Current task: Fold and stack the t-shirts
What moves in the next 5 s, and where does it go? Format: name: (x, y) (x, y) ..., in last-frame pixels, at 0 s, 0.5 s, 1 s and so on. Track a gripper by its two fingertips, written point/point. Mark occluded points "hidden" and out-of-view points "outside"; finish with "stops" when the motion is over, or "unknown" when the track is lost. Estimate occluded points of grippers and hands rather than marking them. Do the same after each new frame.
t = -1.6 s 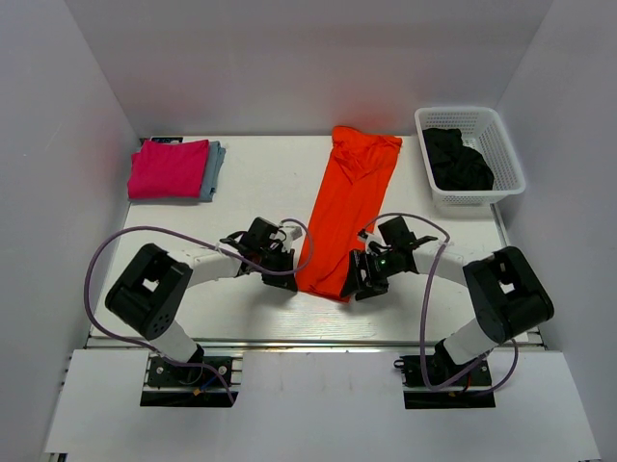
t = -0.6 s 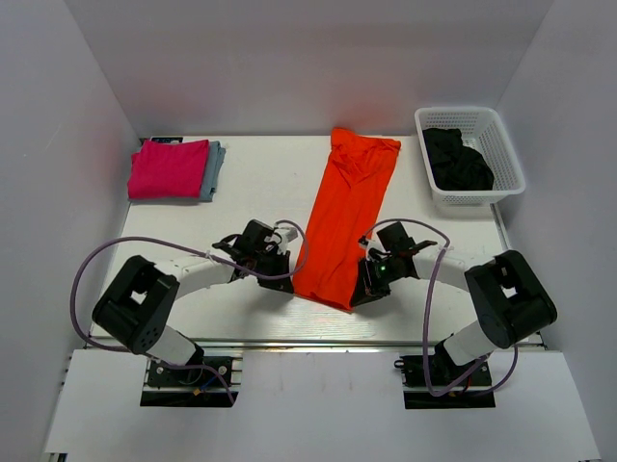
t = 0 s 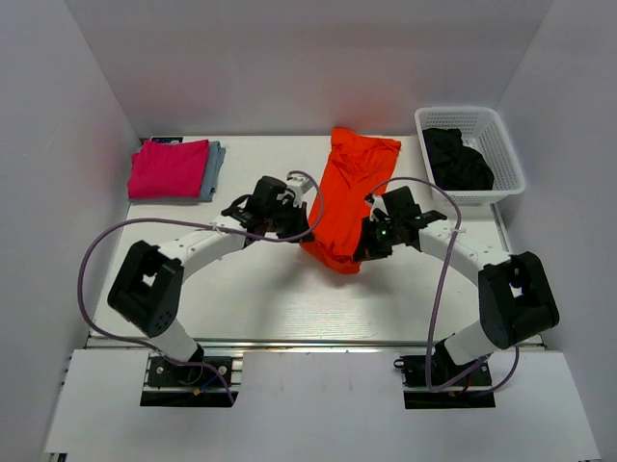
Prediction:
orange t-shirt: (351, 200) (350, 193) (350, 188) (350, 187) (350, 186) (350, 186) (350, 185) (352, 182) stops
robot's left gripper: (313, 238)/(313, 238) (320, 202)/(320, 202) (324, 178)/(324, 178) (328, 182)/(328, 182) (308, 165)/(330, 165) (291, 193)/(315, 195) (284, 206)/(309, 208) (290, 211)/(314, 214) (304, 215)/(319, 217) (313, 219)/(314, 219) (313, 219)/(315, 219)
robot's right gripper: (353, 259)/(353, 259) (362, 226)/(362, 226) (368, 196)/(368, 196) (368, 191)/(368, 191) (365, 177)/(386, 184) (329, 189)/(344, 190) (324, 181)/(340, 187) (325, 176)/(339, 181) (347, 223)/(366, 227) (354, 236)/(366, 241) (361, 234)/(362, 234)

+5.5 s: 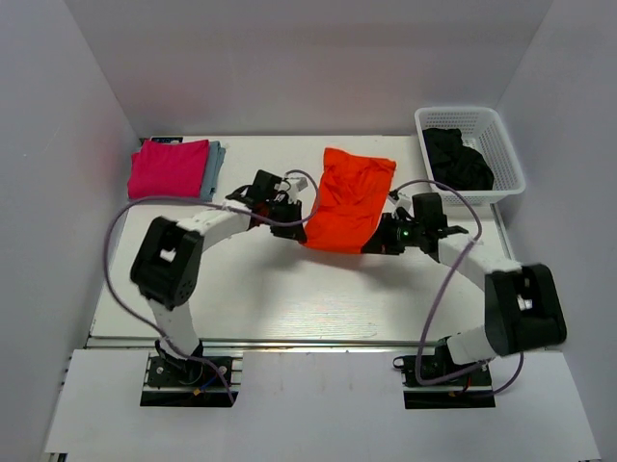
orange t-shirt: (349, 202) (333, 235) (332, 237) (331, 233) (329, 230) (329, 229) (330, 227) (329, 229) (329, 227) stops
robot's left gripper: (305, 240)/(306, 240) (302, 243)/(303, 243) (302, 233)/(304, 233) (304, 206)/(306, 206) (305, 199)/(306, 199) (303, 195)/(311, 194) (291, 192)/(314, 192) (315, 195)/(333, 195) (314, 197)/(331, 195) (301, 178)/(322, 181) (287, 210)/(310, 212)
robot's right gripper: (362, 250)/(362, 250) (366, 270)/(366, 270) (367, 255)/(367, 255) (368, 226)/(368, 226) (367, 217)/(367, 217) (365, 209)/(366, 209) (357, 197)/(374, 201) (341, 206)/(353, 211) (341, 204)/(351, 211) (349, 187)/(361, 186) (356, 229)/(372, 230)

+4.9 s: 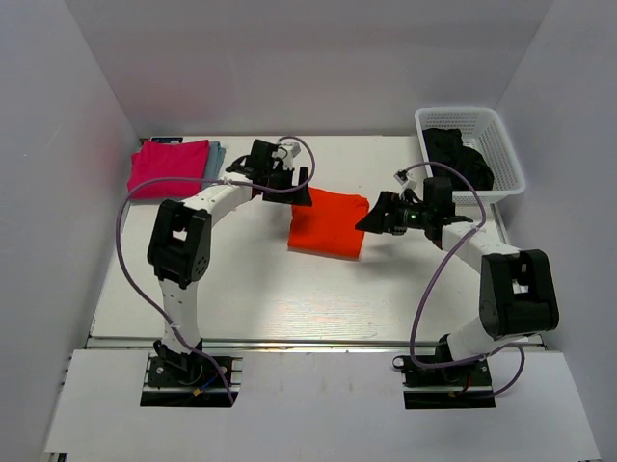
orange t-shirt: (329, 223) (329, 223) (328, 218) (283, 197) (235, 177) (211, 166) (188, 154) (182, 146) (187, 136) (189, 140) (183, 156)
robot's left gripper: (288, 201)/(311, 204) (297, 220)/(313, 223) (305, 214)/(305, 214) (266, 184)/(266, 184) (219, 152)/(219, 152) (189, 143)/(189, 143) (156, 123)/(156, 123) (164, 138)/(164, 138) (169, 123)/(169, 123) (174, 132)/(174, 132) (159, 145)/(159, 145)
robot's right gripper: (355, 225)/(371, 226) (359, 231)/(376, 232) (363, 234)/(380, 235) (366, 232)/(384, 232) (368, 231)/(386, 232) (368, 231)/(386, 232) (366, 231)/(383, 233) (364, 228)/(381, 230) stops

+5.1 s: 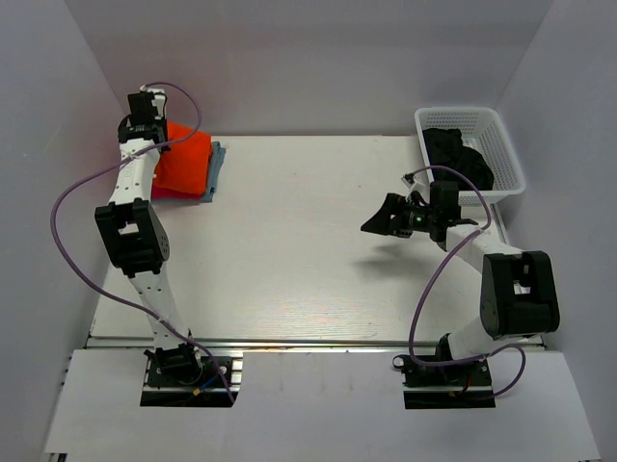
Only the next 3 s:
orange t-shirt: (181, 160) (179, 165) (175, 165) (172, 166) (169, 168) stops
robot's left gripper: (154, 148)/(154, 148) (147, 154)/(147, 154) (124, 153)/(154, 150) (142, 146)/(171, 141) (148, 166)/(172, 158) (150, 156)/(174, 149) (202, 147)/(230, 147)

